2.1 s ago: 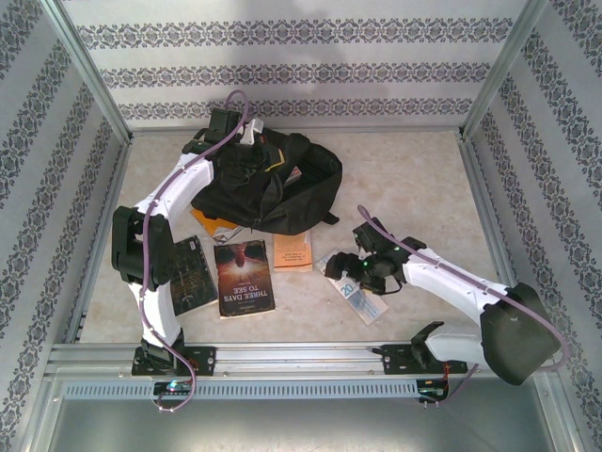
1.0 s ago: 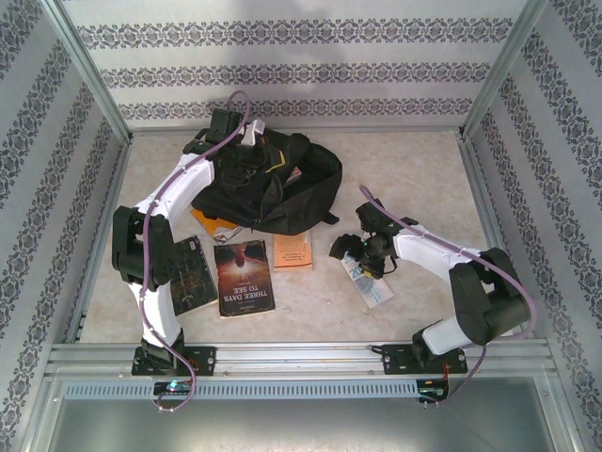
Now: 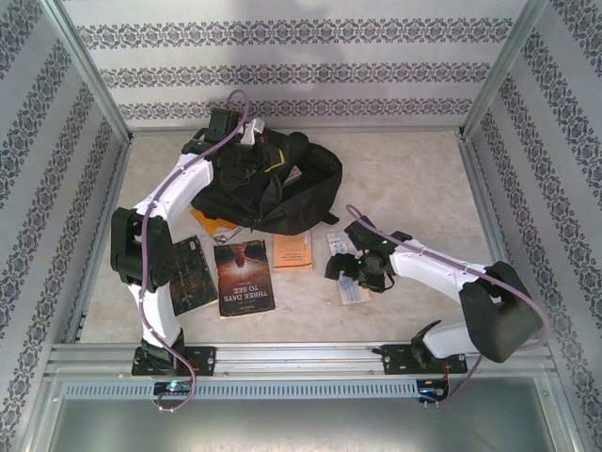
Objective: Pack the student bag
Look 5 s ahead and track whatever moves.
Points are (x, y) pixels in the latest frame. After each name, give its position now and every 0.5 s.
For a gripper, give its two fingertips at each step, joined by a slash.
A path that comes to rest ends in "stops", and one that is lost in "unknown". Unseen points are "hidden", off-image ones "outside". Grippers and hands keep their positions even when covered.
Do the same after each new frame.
black backpack: (266, 184) (266, 184) (266, 184) (266, 184) (266, 184) (266, 184) (266, 184) (265, 182) (263, 179) (258, 174) (257, 168)
clear plastic ruler set pack: (349, 267) (347, 267) (344, 267) (333, 268) (331, 268) (331, 268) (325, 268) (329, 256) (341, 238) (328, 176) (286, 168)
robot's left gripper: (283, 162)/(283, 161) (283, 162)/(283, 161) (283, 162)/(283, 161) (283, 162)/(284, 161) (284, 162)/(284, 162) (284, 162)/(284, 162) (284, 162)/(284, 162) (284, 162)/(284, 162) (276, 150)/(276, 149) (271, 135)/(272, 134) (275, 121)/(275, 121)
robot's right gripper: (333, 277)/(363, 286) (349, 251)/(373, 266) (349, 257)/(366, 267) (329, 253)/(340, 262) (339, 252)/(350, 259) (338, 260)/(348, 267) (329, 257)/(338, 263) (317, 259)/(320, 261) (342, 237)/(342, 238) (338, 154)/(339, 155) (288, 150)/(288, 151)

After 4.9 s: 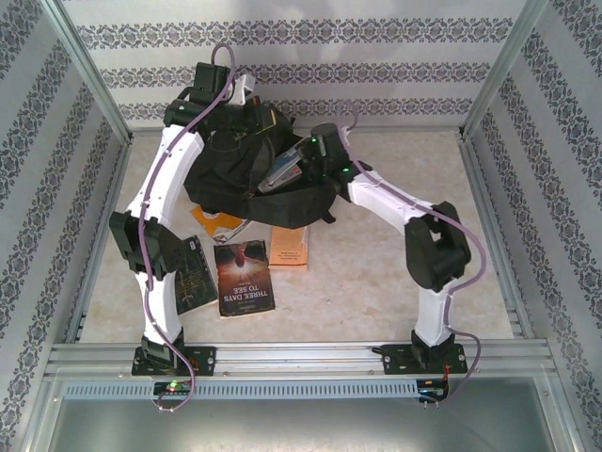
clear plastic ruler set pack: (291, 166) (266, 178) (274, 184) (277, 186) (279, 186) (282, 186) stops
small orange paperback: (289, 241) (289, 241) (289, 241) (289, 241) (289, 241) (289, 241) (289, 241) (288, 239) (288, 237) (290, 238) (302, 246)
robot's left gripper: (273, 122)/(274, 122) (270, 121)/(270, 121) (270, 141)/(271, 141) (276, 160)/(277, 160) (274, 168)/(281, 164) (268, 213)/(282, 208) (272, 247)/(280, 244) (271, 245)/(277, 243) (273, 244)/(277, 243) (274, 244)/(278, 242) (277, 251)/(292, 245)
robot's right gripper: (303, 146)/(303, 147) (263, 145)/(274, 167) (287, 151)/(306, 162) (298, 230)/(314, 238) (295, 241)/(312, 249) (301, 241)/(317, 248) (298, 241)/(311, 247) (298, 244)/(308, 249) (299, 242)/(306, 246) (301, 242)/(304, 244) (316, 248)/(318, 250)

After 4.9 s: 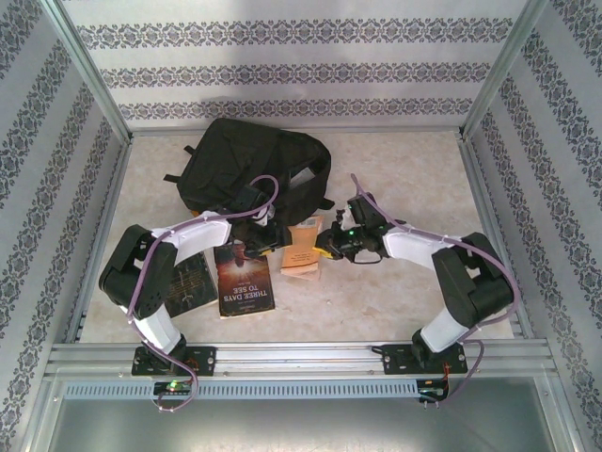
small orange paperback: (301, 246) (306, 246) (307, 243) (306, 238) (301, 226) (302, 204) (297, 198) (294, 199) (297, 204) (299, 203) (341, 201)
robot's left gripper: (275, 250)/(290, 245) (290, 256)/(301, 247) (296, 255)/(305, 243) (302, 243)/(308, 234) (298, 232)/(301, 229) (291, 217)/(296, 221) (289, 203)/(293, 208) (288, 200)/(292, 205) (294, 207)/(296, 213) (296, 206)/(298, 211) (284, 177)/(296, 197)
robot's right gripper: (314, 247)/(316, 250) (318, 250)/(319, 252) (319, 243)/(320, 246) (319, 244)/(320, 246) (314, 239)/(323, 246) (323, 214)/(338, 223) (339, 195)/(347, 215) (327, 184)/(335, 205) (319, 181)/(325, 199) (315, 193)/(318, 198) (364, 188)/(367, 192)

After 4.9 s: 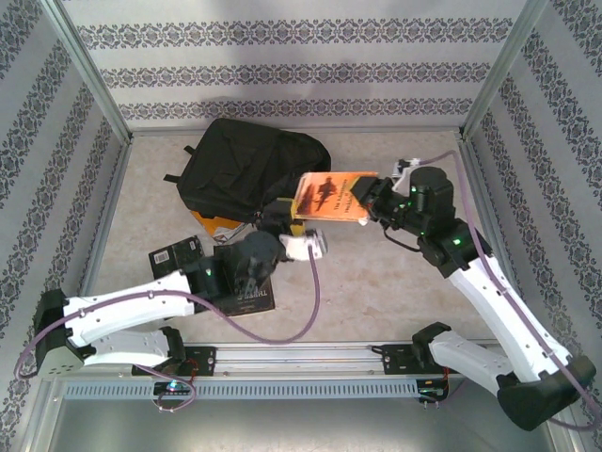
black backpack: (253, 172) (253, 172) (253, 172) (257, 176) (261, 180) (264, 184) (263, 178) (262, 173) (284, 174) (305, 176) (309, 175)
clear plastic ruler set pack: hidden hidden hidden hidden hidden (284, 199) hidden hidden hidden (340, 193) hidden
small orange paperback: (334, 197) (371, 219) (373, 227) (354, 208) (334, 189) (314, 170) hidden hidden hidden hidden hidden
robot's left gripper: (294, 202)/(300, 220) (297, 154)/(318, 176) (293, 161)/(313, 176) (291, 169)/(303, 176) (281, 152)/(282, 153) (260, 140)/(261, 140) (272, 145)/(273, 145) (282, 137)/(283, 137) (311, 132)/(312, 132) (323, 145)/(324, 145) (314, 161)/(330, 162)
robot's right gripper: (349, 187)/(351, 192) (381, 210)/(386, 214) (384, 218)/(389, 222) (381, 216)/(385, 220) (371, 197)/(375, 201) (328, 160)/(331, 164) (299, 175)/(301, 181) (260, 154)/(262, 159) (280, 134)/(283, 143) (332, 155)/(346, 172) (376, 166)/(397, 181)

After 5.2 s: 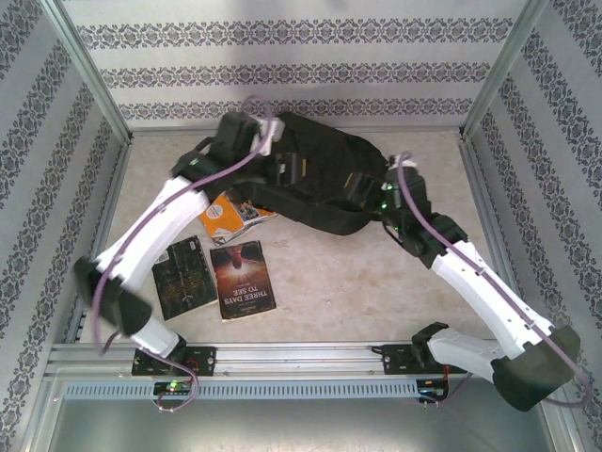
Three Days to See book: (243, 281) (243, 281) (244, 279) (248, 276) (248, 274) (248, 273) (247, 269) (261, 253) (267, 234) (273, 235) (263, 229)
robot's left gripper: (280, 166)/(302, 168) (211, 264)/(235, 256) (208, 293)/(227, 282) (214, 288)/(224, 282) (217, 285)/(224, 282) (217, 285)/(224, 282) (219, 283)/(226, 280) (212, 281)/(234, 271) (233, 243)/(254, 237) (258, 226)/(262, 229) (259, 220)/(260, 221)
robot's right gripper: (355, 179)/(379, 188) (274, 252)/(296, 253) (255, 255)/(275, 257) (253, 255)/(269, 259) (256, 250)/(267, 257) (258, 249)/(265, 254) (251, 266)/(257, 268) (265, 259)/(267, 260) (270, 236)/(271, 236) (284, 244)/(284, 243) (291, 229)/(299, 227)

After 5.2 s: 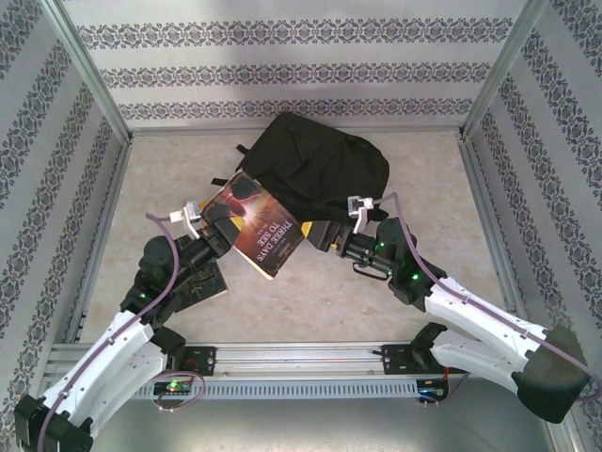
black backpack: (313, 173) (313, 173) (313, 173) (313, 173) (313, 173) (313, 173) (313, 173) (312, 173) (310, 174) (305, 176) (298, 175)
Three Days to See book: (254, 224) (231, 208) (234, 210) (249, 204) (348, 188) (439, 192) (449, 205) (439, 207) (404, 189) (366, 176) (341, 176)
robot's left gripper: (241, 220)/(242, 219) (218, 211)/(218, 209) (220, 212)/(220, 210) (223, 213)/(223, 211) (252, 171)/(271, 163) (353, 164)/(384, 177) (358, 188)/(382, 204) (366, 186)/(366, 186) (347, 151)/(347, 151) (324, 144)/(324, 144) (318, 140)/(318, 140)
robot's right gripper: (304, 226)/(318, 229) (291, 215)/(301, 228) (255, 204)/(259, 213) (255, 213)/(256, 214) (358, 186)/(360, 188) (445, 196)/(448, 199) (453, 205)/(455, 209) (438, 209)/(441, 212) (417, 190)/(420, 193) (373, 176)/(374, 178) (349, 173)/(350, 176)

